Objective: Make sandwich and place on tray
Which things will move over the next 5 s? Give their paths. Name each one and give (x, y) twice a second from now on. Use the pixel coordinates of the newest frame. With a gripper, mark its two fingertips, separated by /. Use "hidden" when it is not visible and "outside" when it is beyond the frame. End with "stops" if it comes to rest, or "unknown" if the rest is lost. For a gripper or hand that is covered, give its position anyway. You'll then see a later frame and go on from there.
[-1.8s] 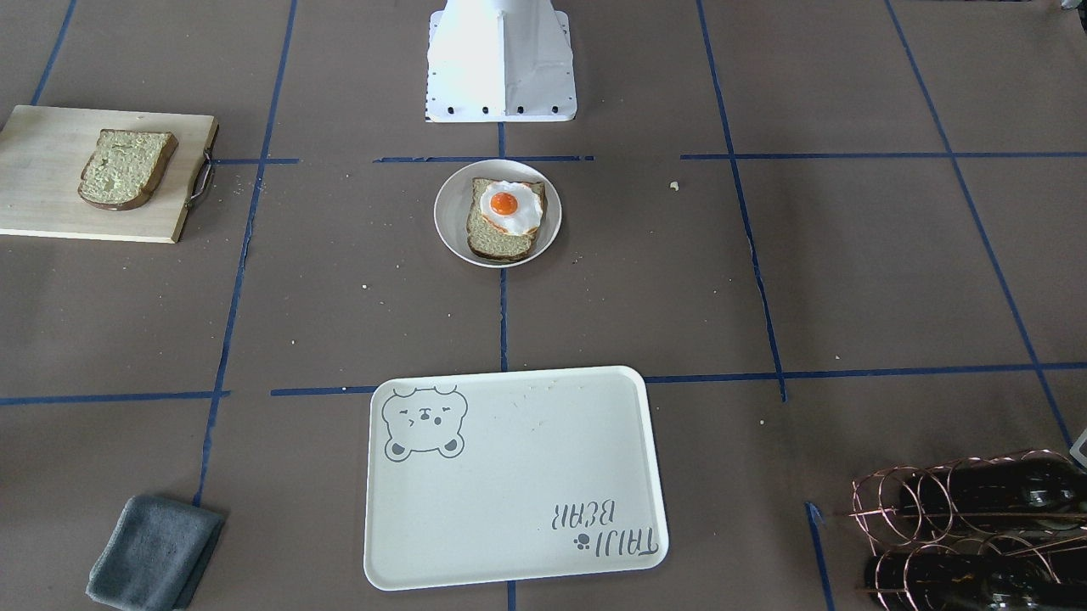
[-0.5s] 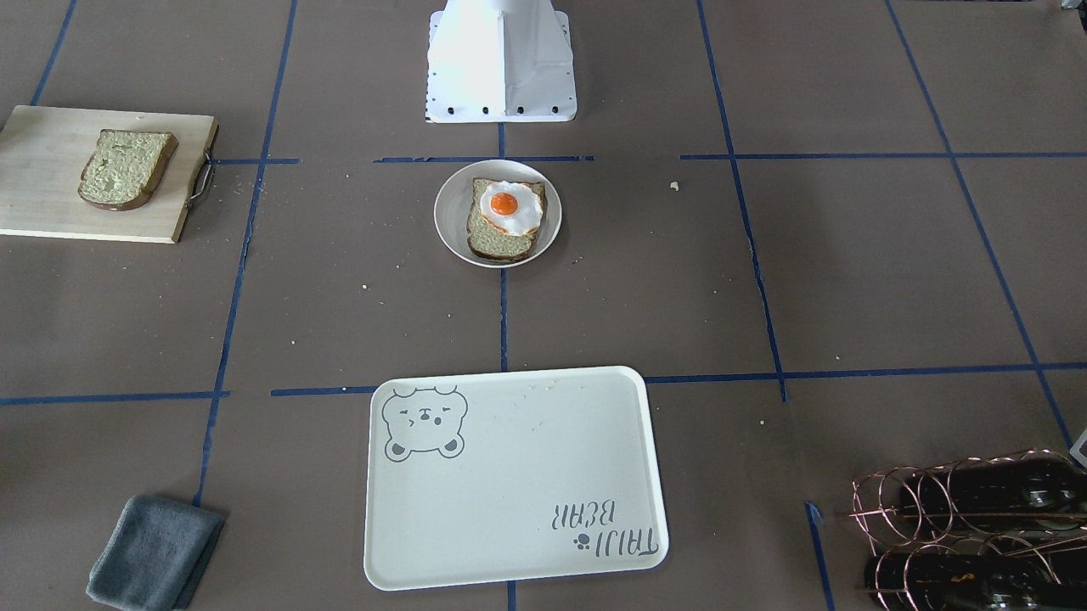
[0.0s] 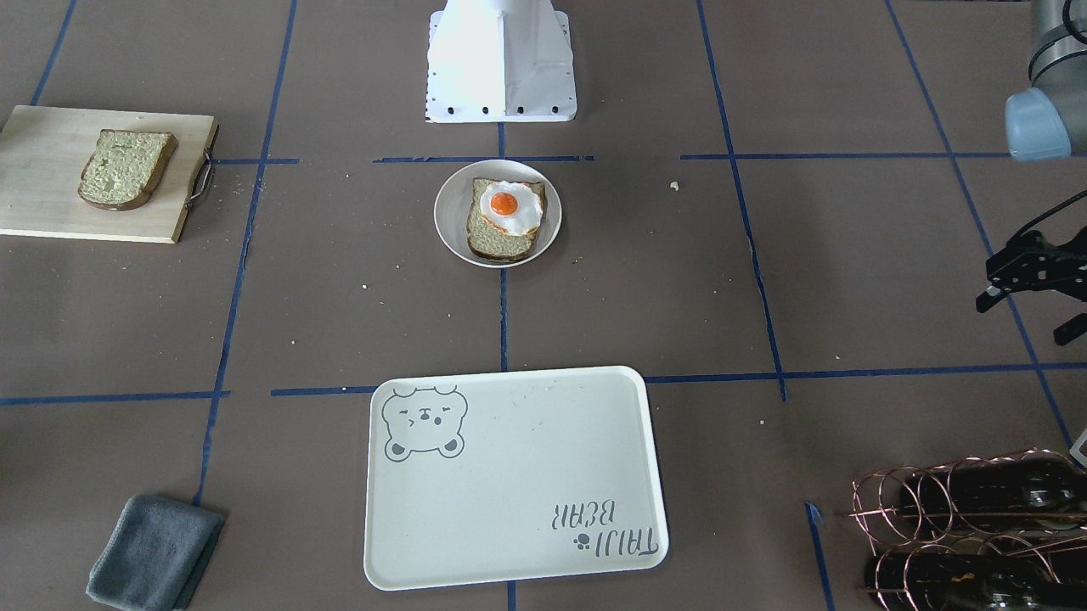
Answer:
robot's left gripper: (1056, 339)/(982, 308) (944, 321)/(880, 301) (858, 296)/(797, 280) (815, 286)/(756, 271) (805, 286)/(745, 271) stops
robot's right gripper: outside outside outside (70, 175)/(16, 177) (109, 172)/(59, 174) (110, 160)/(60, 162) (112, 160)/(79, 162) (109, 162)/(85, 163) (108, 162)/(83, 164) (100, 164)/(93, 164) (106, 162)/(102, 162)

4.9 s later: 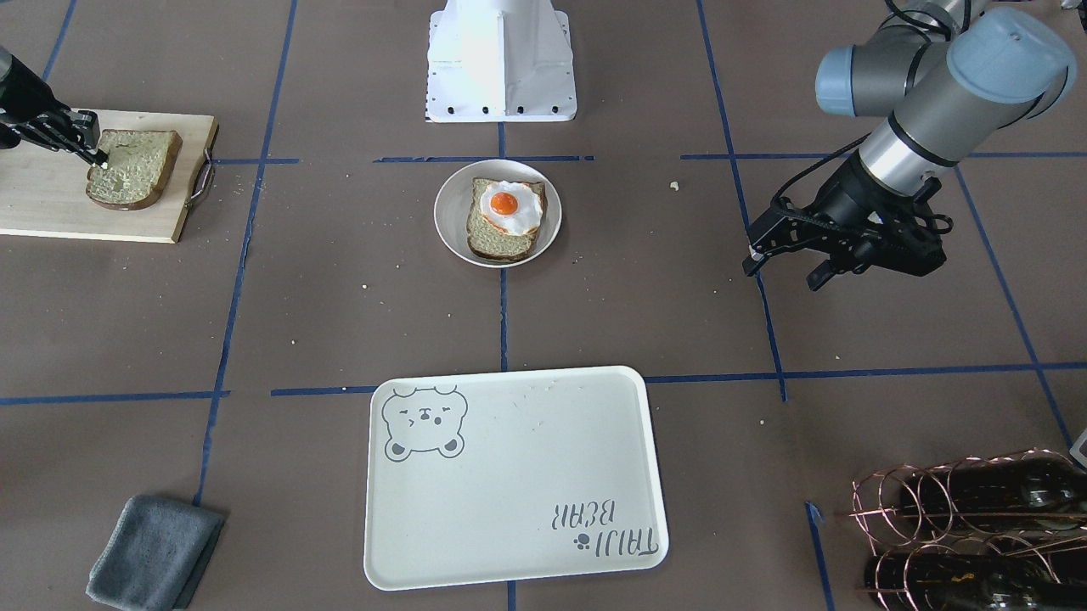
plain bread slice: (133, 168) (144, 174) (156, 181) (225, 186) (339, 192) (454, 198) (506, 202) stops
robot's left gripper: (805, 287)/(746, 273) (805, 288)/(745, 273) (805, 288)/(745, 273) (806, 289)/(747, 276) (807, 291)/(748, 278) (808, 292)/(749, 279) (809, 292)/(750, 280) (808, 293)/(749, 281) (801, 292)/(742, 279) (730, 270)/(672, 259) (646, 245)/(595, 240)
robot's right gripper: (104, 164)/(99, 164) (106, 156)/(102, 156) (99, 155)/(97, 156) (185, 201)/(182, 202) (359, 211)/(356, 212) (458, 193)/(455, 194) (481, 193)/(478, 194) (480, 200)/(477, 200) (482, 204)/(451, 207) (424, 223)/(368, 221) (326, 249)/(260, 251)

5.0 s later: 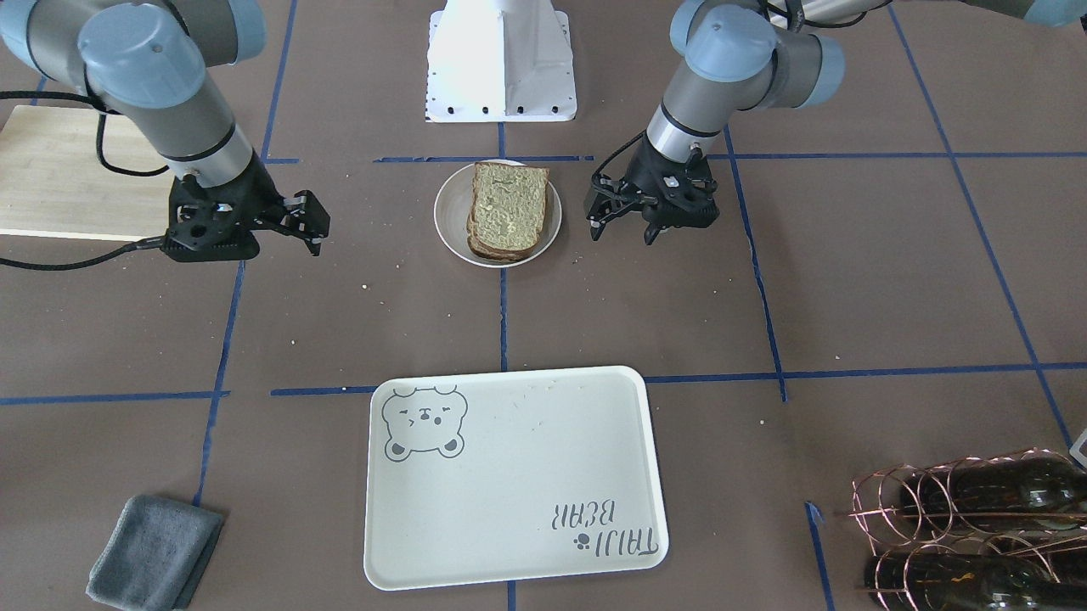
plain bread slice: (510, 209) (510, 209) (509, 209) (508, 209) (506, 209) (502, 209) (491, 209) (522, 269) (527, 332) (529, 396) (531, 460)
round white plate: (498, 214) (498, 214) (498, 214) (498, 214) (497, 214) (493, 214) (483, 215) (509, 272) (514, 337) (518, 402) (521, 467)
bread slice with egg topping: (504, 219) (504, 219) (504, 219) (504, 219) (504, 219) (500, 219) (490, 220) (519, 276) (524, 338) (526, 401) (528, 464)
robot's left gripper: (642, 243)/(590, 238) (590, 219)/(558, 216) (573, 216)/(545, 213) (563, 220)/(545, 219) (556, 217)/(543, 216) (543, 215)/(541, 214) (542, 215)/(540, 215) (572, 253)/(569, 253) (555, 321)/(553, 322) (553, 383)/(551, 385) (563, 417)/(562, 419)
robot's right gripper: (318, 251)/(251, 253) (221, 262)/(149, 269) (193, 266)/(119, 272) (181, 267)/(106, 274) (174, 268)/(99, 275) (151, 268)/(74, 277) (76, 279)/outside outside outside outside outside

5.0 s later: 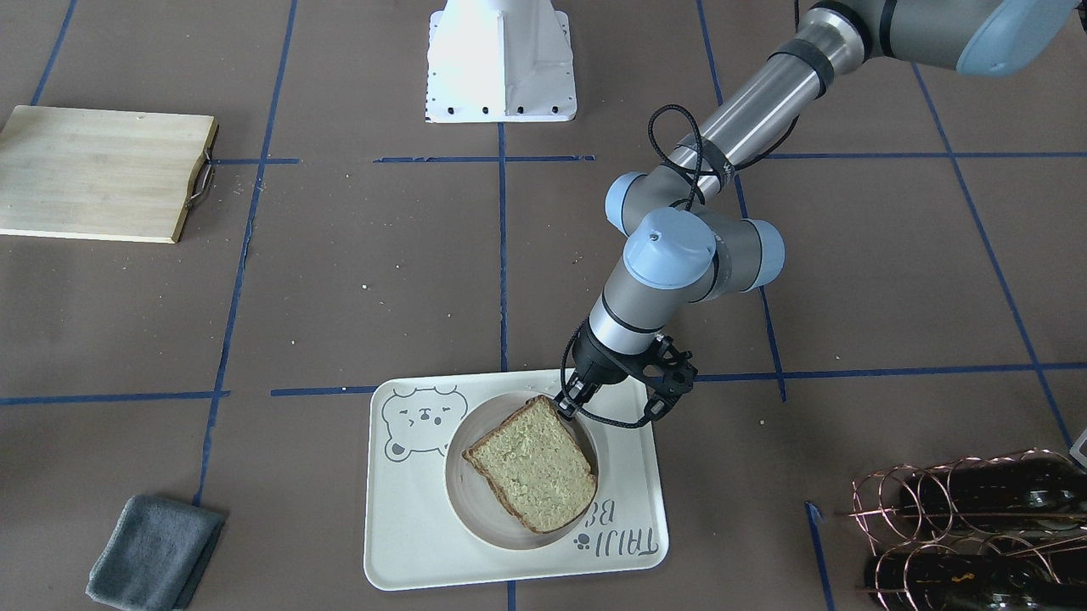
robot's left gripper: (563, 418)/(562, 419) (575, 411)/(564, 423) (642, 363)/(600, 388) (759, 320)/(696, 327) (967, 310)/(888, 301) outside/(1016, 284) outside/(1045, 284) outside outside outside outside

